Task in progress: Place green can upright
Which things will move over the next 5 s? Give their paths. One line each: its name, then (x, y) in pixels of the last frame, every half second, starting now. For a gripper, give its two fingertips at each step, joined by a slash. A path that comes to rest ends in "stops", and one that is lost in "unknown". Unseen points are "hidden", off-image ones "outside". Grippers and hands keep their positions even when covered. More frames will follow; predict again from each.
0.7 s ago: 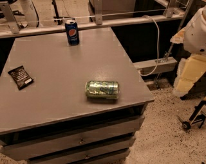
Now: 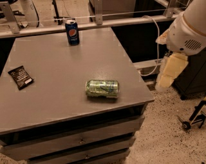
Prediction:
green soda can: (102, 89) (102, 89) (102, 89) (102, 89) (102, 89) (102, 85) (105, 68) (105, 58) (102, 53) (96, 52) (89, 53)
robot gripper: (159, 90)/(157, 42) (137, 94)/(137, 54) (114, 98)/(117, 66) (98, 100)/(102, 75) (94, 98)/(98, 79) (92, 93)/(95, 78) (94, 74)/(98, 60) (96, 61)/(100, 46) (94, 55)/(98, 40) (89, 53)/(94, 38) (81, 54)/(88, 38)

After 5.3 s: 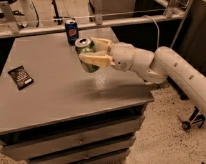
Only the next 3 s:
green soda can: (87, 54) (93, 61) (96, 66) (103, 72) (108, 75) stops
robot gripper: (80, 57)/(87, 41) (86, 63)/(93, 47) (90, 68)/(97, 53) (97, 73)/(103, 59) (103, 76)/(110, 62) (112, 85)/(119, 63) (128, 93)/(134, 56)

